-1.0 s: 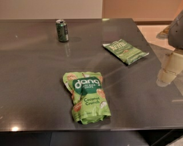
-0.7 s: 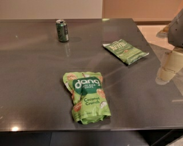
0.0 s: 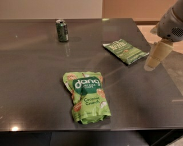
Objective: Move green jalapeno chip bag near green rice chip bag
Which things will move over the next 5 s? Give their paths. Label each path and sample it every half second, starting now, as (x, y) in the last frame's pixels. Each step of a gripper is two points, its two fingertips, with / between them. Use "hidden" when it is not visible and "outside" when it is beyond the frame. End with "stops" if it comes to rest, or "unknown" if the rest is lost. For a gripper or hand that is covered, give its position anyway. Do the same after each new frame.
green Kettle jalapeno chip bag: (126, 52) (126, 52) (126, 52) (126, 52) (126, 52) (126, 52) (125, 49) (124, 47) (122, 46) (113, 51) (107, 55)
robot gripper: (148, 70)/(151, 32) (144, 64)/(148, 32) (141, 63)/(145, 34) (140, 63)/(142, 37) (138, 64)/(140, 40) (136, 64)/(137, 44) (134, 61)/(135, 49) (133, 57)/(132, 52) (132, 54)/(130, 50) (125, 59)/(123, 54) (121, 62)/(118, 56)

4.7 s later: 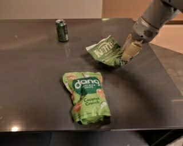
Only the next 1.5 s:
green Kettle jalapeno chip bag: (110, 52) (105, 56) (99, 59) (96, 61)
robot gripper: (123, 60)/(121, 55) (119, 64)/(117, 57) (116, 67)/(113, 60) (114, 69)/(111, 62)

